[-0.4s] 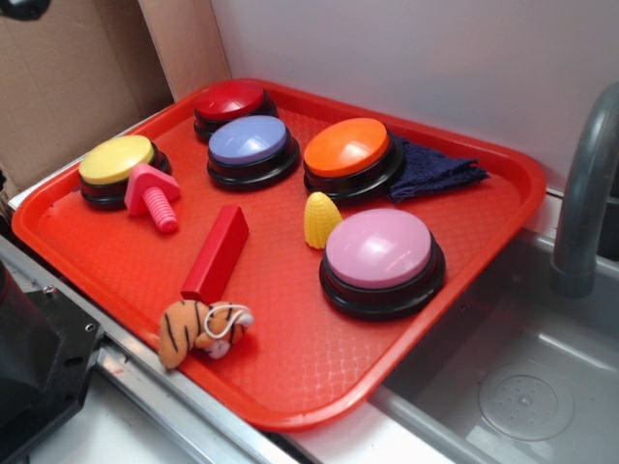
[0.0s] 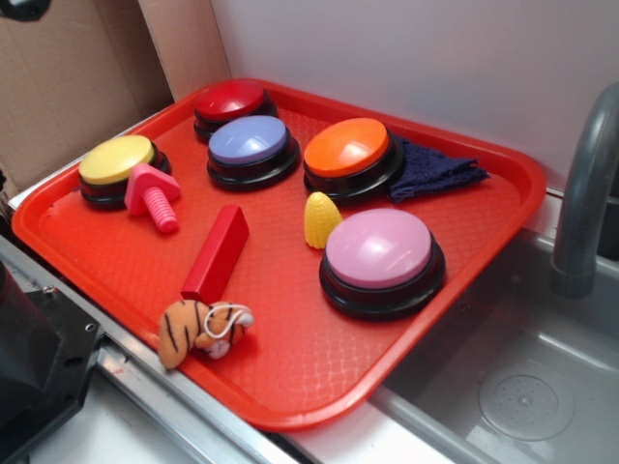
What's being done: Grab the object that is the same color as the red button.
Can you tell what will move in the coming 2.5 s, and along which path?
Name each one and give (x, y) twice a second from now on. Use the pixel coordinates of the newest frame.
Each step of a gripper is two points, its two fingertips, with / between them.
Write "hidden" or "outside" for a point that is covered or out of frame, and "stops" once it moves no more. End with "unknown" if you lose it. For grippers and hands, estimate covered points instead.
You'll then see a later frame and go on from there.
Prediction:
red rectangular block: (216, 255) (216, 255) (216, 255) (216, 255) (216, 255) (200, 248)
robot's right gripper: outside/(31, 19) (42, 94)/(115, 101) (116, 195)/(195, 191) (159, 252)/(237, 248) (179, 274)/(246, 270) (193, 276)/(231, 274)

